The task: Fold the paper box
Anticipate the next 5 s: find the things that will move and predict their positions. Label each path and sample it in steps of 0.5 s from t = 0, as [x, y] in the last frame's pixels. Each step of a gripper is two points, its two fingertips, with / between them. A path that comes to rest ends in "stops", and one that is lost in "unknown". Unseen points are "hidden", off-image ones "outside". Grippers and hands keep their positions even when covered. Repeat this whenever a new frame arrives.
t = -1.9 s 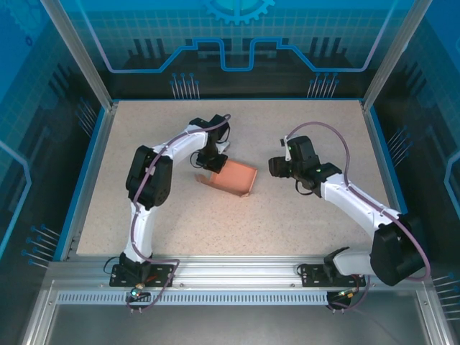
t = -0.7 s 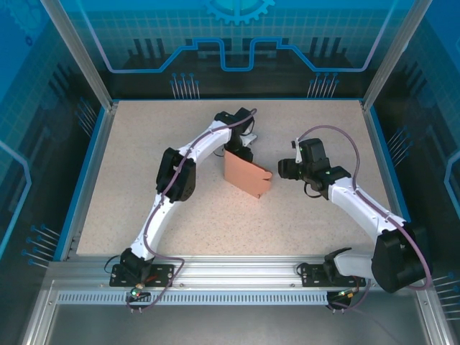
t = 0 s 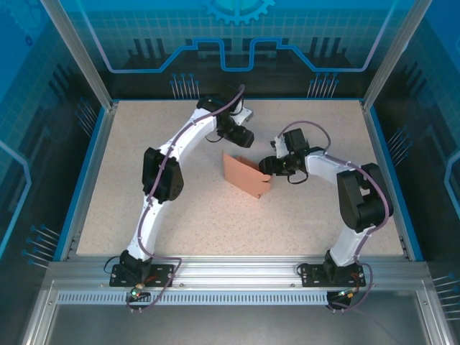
salmon-pink paper box: [247, 174] [239, 177] [232, 177] [231, 177] [232, 177] [232, 176] [232, 175] [233, 174] [234, 172] [235, 169] [239, 170]
robot's left gripper: [233, 138]/[248, 145] [201, 124]/[217, 126] [175, 120]/[193, 117] [172, 131]/[190, 128] [172, 131]/[189, 128] [172, 130]/[190, 128] [173, 132]/[190, 129] [173, 132]/[190, 129] [174, 132]/[191, 129] [175, 133]/[191, 131] [176, 136]/[192, 133]
robot's right gripper: [261, 170]/[273, 170] [251, 186]/[262, 187] [243, 189]/[256, 186] [245, 169]/[252, 163] [246, 170]/[249, 165] [246, 169]/[247, 166] [248, 168]/[249, 165] [250, 170]/[251, 167] [251, 168]/[252, 167] [253, 163]/[254, 163] [263, 172]/[265, 170]

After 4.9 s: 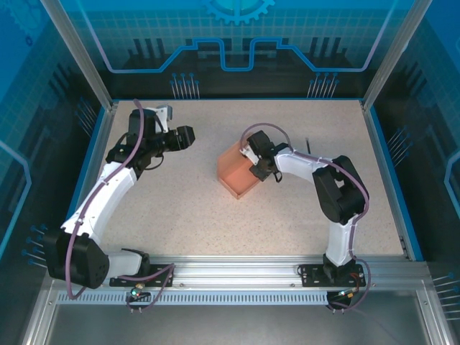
black and clear pen: [310, 152] [310, 152] [310, 152] [310, 152] [310, 152] [310, 152] [309, 152] [307, 155] [285, 170] [256, 181] [245, 181]
robot's left gripper: [175, 135]/[192, 133] [177, 139]/[193, 137] [179, 141]/[195, 139] [188, 145]/[202, 142] [202, 147]/[217, 146] [209, 150]/[226, 149] [210, 149]/[226, 148] [205, 152]/[223, 151] [199, 161]/[218, 159] [195, 158]/[214, 157] [192, 156]/[211, 155]
robot's right gripper: [261, 169]/[262, 168] [261, 179]/[267, 175] [255, 180]/[265, 175] [279, 158]/[292, 154] [307, 150]/[320, 150] [305, 150]/[315, 149] [306, 152]/[311, 151] [304, 154]/[306, 154] [289, 161]/[291, 162] [255, 176]/[257, 177] [246, 176]/[248, 177]

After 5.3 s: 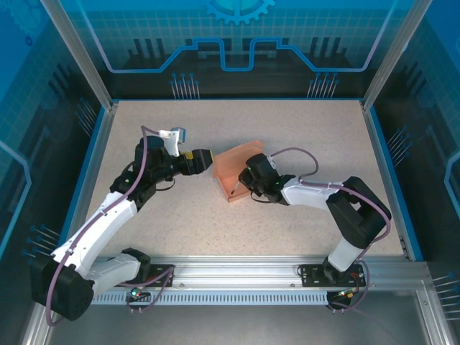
robot's left gripper: [193, 155]/[212, 154] [193, 155]/[212, 154] [192, 156]/[211, 156] [186, 158]/[206, 156] [182, 155]/[203, 152] [178, 162]/[199, 157] [183, 167]/[205, 166] [188, 171]/[208, 172] [190, 171]/[209, 172] [192, 168]/[208, 170] [201, 163]/[213, 167]
robot's right gripper: [243, 175]/[245, 177] [241, 176]/[244, 179] [242, 172]/[247, 176] [262, 170]/[275, 173] [250, 181]/[263, 182] [251, 183]/[264, 182] [261, 161]/[275, 155] [258, 162]/[273, 151] [257, 159]/[263, 151] [255, 158]/[257, 155] [255, 158]/[257, 154]

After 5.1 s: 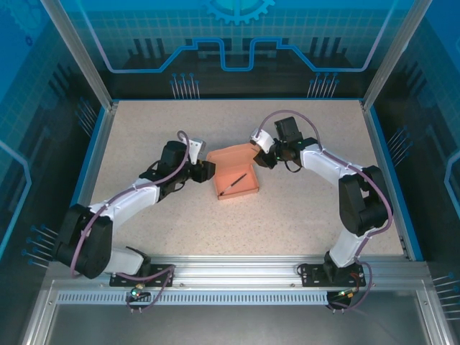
salmon-pink paper box: [234, 170] [233, 170] [231, 169] [229, 168] [230, 167] [231, 166] [230, 161] [230, 157] [231, 158] [232, 160] [233, 164]
black and clear pen: [234, 184] [233, 184] [231, 183] [230, 182] [230, 181] [230, 180] [228, 174] [228, 170] [229, 169] [230, 171] [230, 173]
robot's left gripper: [202, 163]/[214, 166] [208, 163]/[213, 165] [208, 163]/[209, 163] [205, 160]/[207, 160] [207, 159]/[209, 159] [207, 159]/[208, 159] [207, 153]/[208, 153] [208, 148]/[208, 148] [209, 149]/[210, 149] [209, 153]/[210, 153] [211, 157]/[211, 157]
robot's right gripper: [255, 158]/[257, 155] [255, 156]/[256, 154] [253, 155]/[253, 154] [248, 154]/[249, 154] [250, 154]/[250, 154] [249, 153]/[249, 153] [247, 148]/[248, 148] [247, 145]/[247, 145] [248, 146]/[248, 146] [248, 148]/[249, 148] [250, 152]/[251, 152]

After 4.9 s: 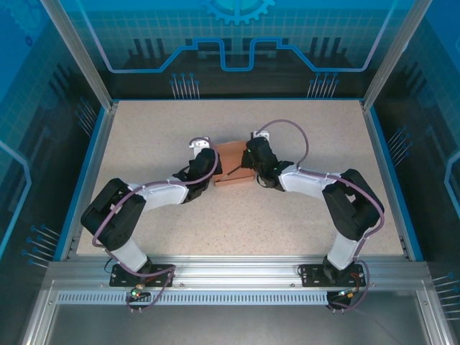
salmon-pink paper box: [233, 163] [233, 167] [233, 172] stops
robot's left gripper: [210, 156]/[211, 156] [211, 160]/[212, 160] [210, 167]/[212, 167] [205, 170]/[212, 169] [196, 168]/[211, 167] [189, 159]/[207, 158] [218, 137]/[232, 138] [233, 149]/[245, 149] [231, 158]/[243, 158] [230, 163]/[241, 163] [230, 165]/[241, 165]
robot's right gripper: [250, 151]/[250, 151] [251, 156]/[251, 156] [252, 163]/[252, 163] [253, 163]/[253, 163] [254, 163]/[254, 163] [253, 163]/[254, 163] [252, 163]/[253, 163] [253, 163]/[253, 163] [252, 165]/[254, 165] [255, 179]/[262, 178] [259, 177]/[269, 174]

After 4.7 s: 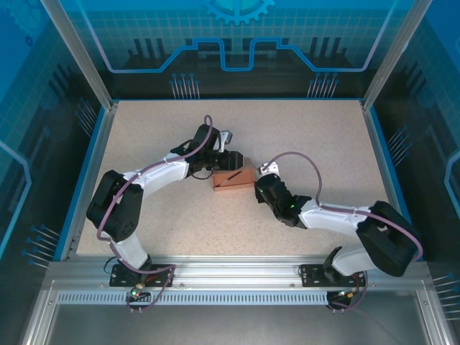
robot's left gripper: [230, 162]/[241, 162] [229, 168]/[240, 168] [229, 170]/[240, 169] [206, 165]/[221, 163] [201, 177]/[214, 175] [202, 180]/[214, 178] [200, 180]/[214, 178] [193, 161]/[212, 160] [180, 154]/[205, 153] [196, 152]/[218, 151] [212, 162]/[230, 162]
robot's right gripper: [259, 181]/[267, 180] [260, 166]/[270, 163] [248, 171]/[258, 169] [248, 172]/[257, 171] [247, 174]/[257, 173] [247, 176]/[257, 175] [248, 175]/[258, 173] [253, 165]/[270, 158] [271, 158]/[296, 150] [269, 162]/[291, 161] [231, 189]/[248, 185]

